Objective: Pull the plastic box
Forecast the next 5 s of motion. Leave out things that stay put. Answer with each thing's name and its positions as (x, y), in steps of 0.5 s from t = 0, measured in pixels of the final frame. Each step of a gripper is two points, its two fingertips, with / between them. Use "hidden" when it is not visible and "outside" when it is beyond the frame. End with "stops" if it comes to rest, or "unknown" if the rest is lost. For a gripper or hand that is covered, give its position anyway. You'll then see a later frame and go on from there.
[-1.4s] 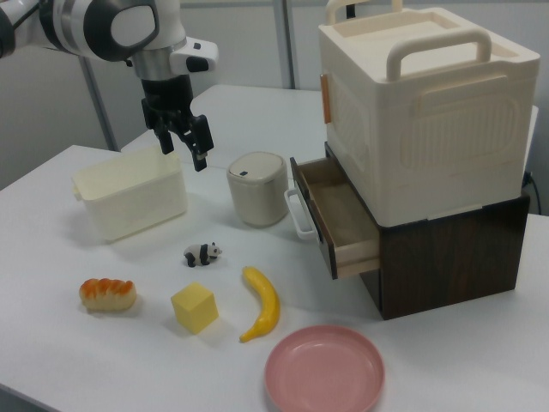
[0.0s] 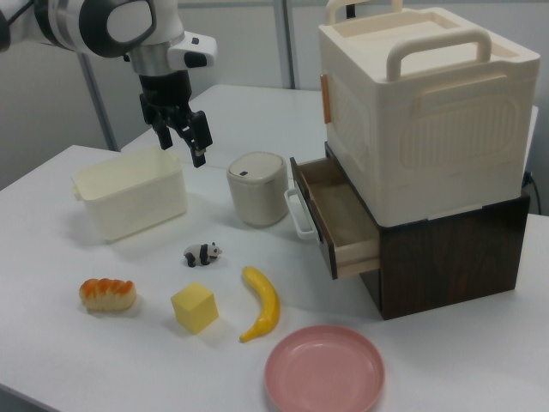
cream plastic box: (131, 192) (131, 192) (131, 192) (131, 192) (131, 192) (131, 192) (131, 193) (131, 194) (131, 195) (137, 203) (144, 212)
gripper: (200, 165)/(170, 149) (190, 162)/(154, 151) (161, 139)/(117, 143) (147, 129)/(108, 138) (137, 139)/(99, 151) (128, 158)/(93, 172) (138, 170)/(104, 185) (148, 180)/(115, 196) (149, 187)/(116, 204) (156, 196)/(122, 215) (165, 207)/(131, 227)

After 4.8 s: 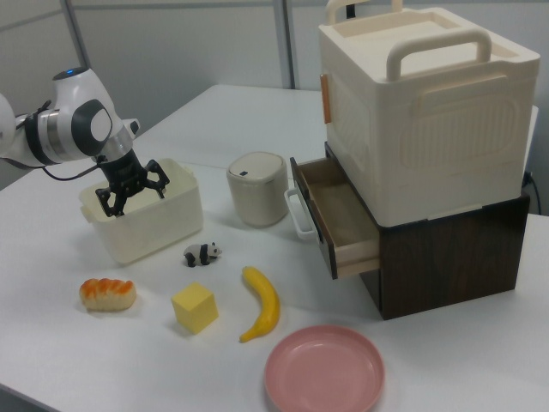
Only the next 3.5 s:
gripper: (163, 204)/(130, 223) (166, 208)/(131, 227) (156, 170)/(116, 182) (164, 163)/(125, 166) (185, 169)/(150, 166) (186, 167)/(154, 159) stops

